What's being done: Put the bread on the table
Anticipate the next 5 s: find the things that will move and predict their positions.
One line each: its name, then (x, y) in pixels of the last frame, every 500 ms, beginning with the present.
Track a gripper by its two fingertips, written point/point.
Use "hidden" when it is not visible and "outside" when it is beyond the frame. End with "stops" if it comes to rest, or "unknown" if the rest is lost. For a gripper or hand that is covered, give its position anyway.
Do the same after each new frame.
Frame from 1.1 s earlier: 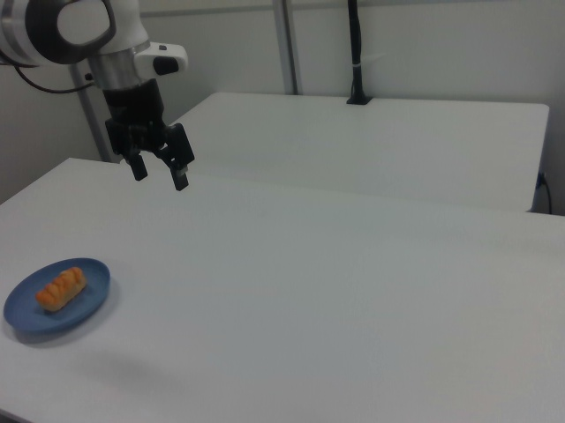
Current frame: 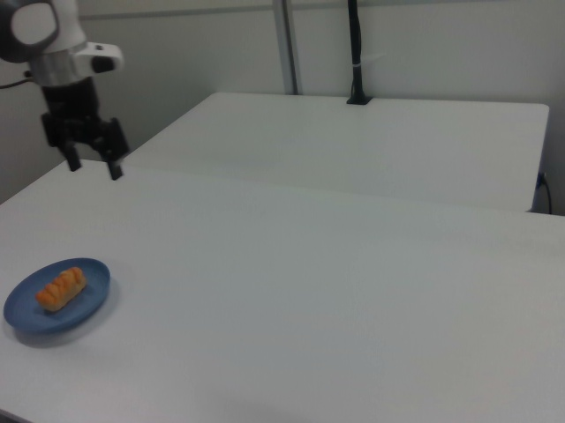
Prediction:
small golden bread loaf: (61, 289) (61, 289) (61, 289) (61, 289) (61, 289) (61, 289) (58, 278) (53, 258) (63, 236) (97, 211) (158, 204)
black robot gripper: (75, 169)/(117, 178) (29, 192)/(60, 200) (7, 219)/(31, 226) (25, 250)/(50, 259) (42, 280)/(69, 291) (47, 283)/(68, 293) (47, 274)/(64, 283) (43, 255)/(56, 263) (54, 234)/(66, 241) (88, 210)/(101, 216) (151, 202)/(164, 209)

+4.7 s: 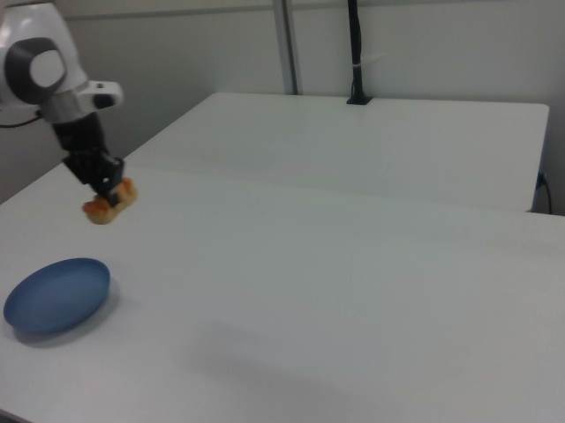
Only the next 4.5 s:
small golden bread loaf: (110, 201) (191, 206) (248, 223) (298, 238) (337, 249) (358, 258) (380, 267) (388, 270) stops
black robot gripper: (102, 200)/(115, 206) (184, 204)/(197, 210) (240, 220)/(254, 226) (290, 236)/(305, 240) (329, 247)/(343, 252) (351, 256)/(363, 260) (372, 264)/(384, 269) (361, 253)/(380, 257) (334, 232)/(363, 236) (306, 211)/(346, 216)

